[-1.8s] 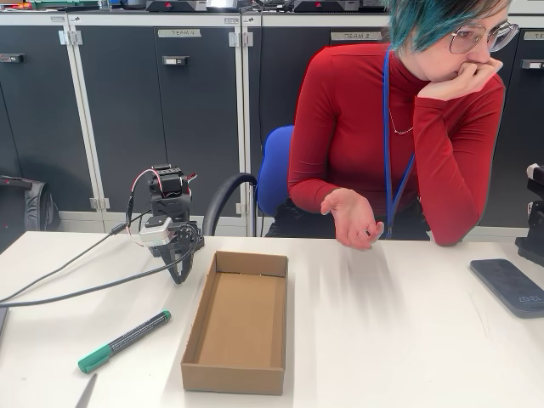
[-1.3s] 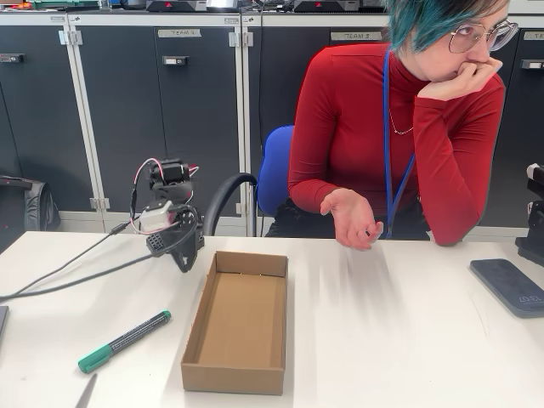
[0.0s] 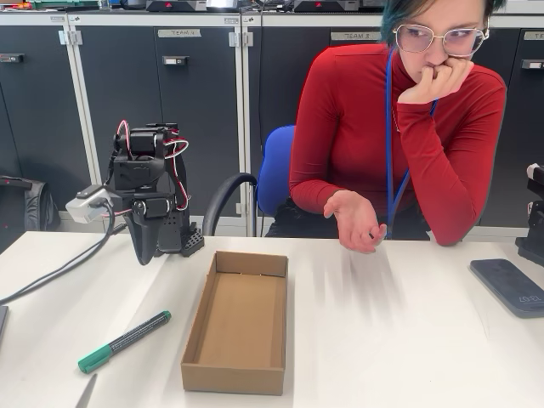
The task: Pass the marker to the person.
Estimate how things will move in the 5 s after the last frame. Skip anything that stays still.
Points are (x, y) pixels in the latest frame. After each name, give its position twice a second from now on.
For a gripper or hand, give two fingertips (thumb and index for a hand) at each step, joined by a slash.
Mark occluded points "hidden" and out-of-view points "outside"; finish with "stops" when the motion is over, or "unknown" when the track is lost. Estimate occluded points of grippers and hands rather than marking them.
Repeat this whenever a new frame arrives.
green-capped marker: (124, 342) (124, 342) (124, 342) (124, 342) (124, 342) (124, 342) (124, 342) (126, 341) (132, 298) (142, 240) (187, 184)
gripper: (148, 268)/(148, 268) (146, 281)/(162, 284) (138, 291)/(165, 296) (128, 329)/(154, 335) (129, 325)/(153, 333) (122, 327)/(145, 336) (121, 347)/(143, 357) (122, 350)/(130, 353) (128, 308)/(136, 311) (139, 253)/(147, 254) (188, 191)/(196, 185)

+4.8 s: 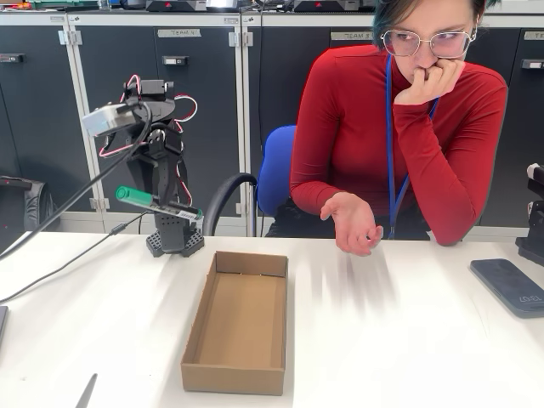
green-capped marker: (159, 205) (228, 152) (284, 139) (336, 136) (357, 129) (358, 124) (361, 143) (436, 183) (432, 193) (383, 218) (312, 258)
grey USB hub: (3, 321) (3, 321) (4, 324) (7, 328) (12, 329) stops
hand on the left: (323, 218)/(346, 251) (324, 218)/(347, 250) (325, 212)/(348, 242) (325, 205)/(349, 232) (315, 197)/(340, 222) (303, 184)/(331, 208) (305, 183)/(332, 207) (385, 179)/(427, 167) (423, 172)/(435, 183) (380, 208)/(399, 216) (364, 228)/(386, 233)
hand on the right: (418, 72)/(439, 64) (420, 72)/(441, 64) (421, 71)/(442, 64) (421, 71)/(443, 64) (421, 71)/(442, 64) (420, 71)/(441, 64) (420, 71)/(440, 64) (429, 67)/(450, 59) (435, 63)/(455, 59) (426, 63)/(446, 59) (421, 64)/(441, 59)
gripper: (160, 219)/(169, 217) (232, 156)/(239, 146) (329, 147)/(333, 137) (364, 137)/(366, 129) (359, 139)/(361, 132) (362, 131)/(364, 123) (362, 132)/(367, 111) (361, 132)/(369, 102) (361, 131)/(369, 101) stops

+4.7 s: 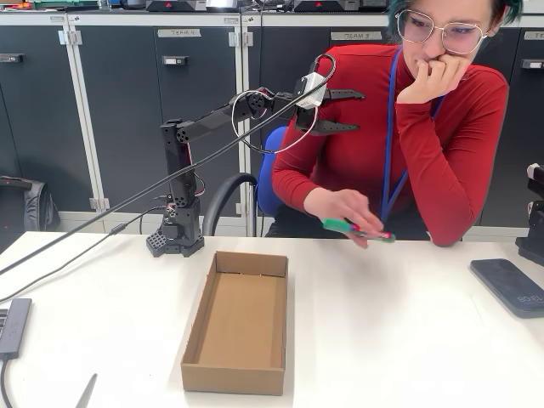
green-capped marker: (359, 230) (281, 277) (203, 323) (125, 369) stops
hand on the left: (355, 226)/(381, 230) (370, 230)/(390, 235) (385, 234)/(400, 239) (400, 238)/(409, 244) (400, 239)/(410, 246) (401, 240)/(411, 248) stops

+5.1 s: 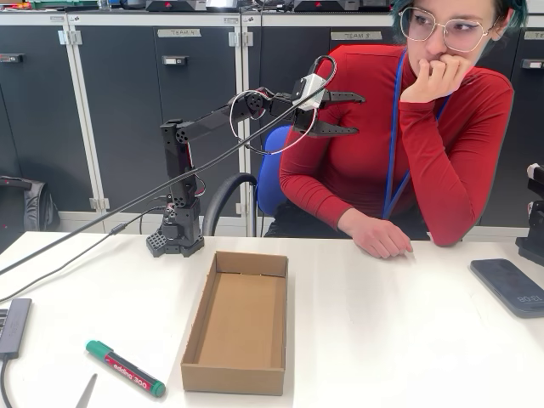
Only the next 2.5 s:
hand on the right: (423, 62)/(443, 59) (415, 56)/(436, 54) (437, 43)/(428, 35) (460, 30)/(420, 16) (464, 35)/(458, 17) (468, 39)/(489, 17)

